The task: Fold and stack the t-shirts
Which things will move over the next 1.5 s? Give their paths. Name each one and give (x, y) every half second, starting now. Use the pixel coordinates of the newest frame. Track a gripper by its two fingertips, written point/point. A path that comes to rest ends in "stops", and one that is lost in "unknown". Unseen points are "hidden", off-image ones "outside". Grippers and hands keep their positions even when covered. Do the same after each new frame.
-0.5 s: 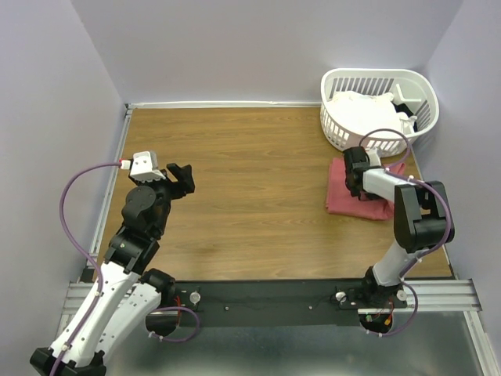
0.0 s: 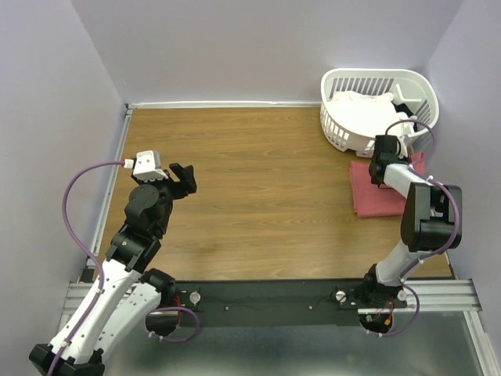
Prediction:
robot's left gripper: (169, 170)/(191, 166) (171, 171)/(193, 167) (168, 172)/(190, 167) (144, 176)/(168, 167)
robot's right gripper: (419, 185)/(419, 185) (419, 180)/(438, 178) (456, 145)/(486, 167) (436, 177)/(469, 195)

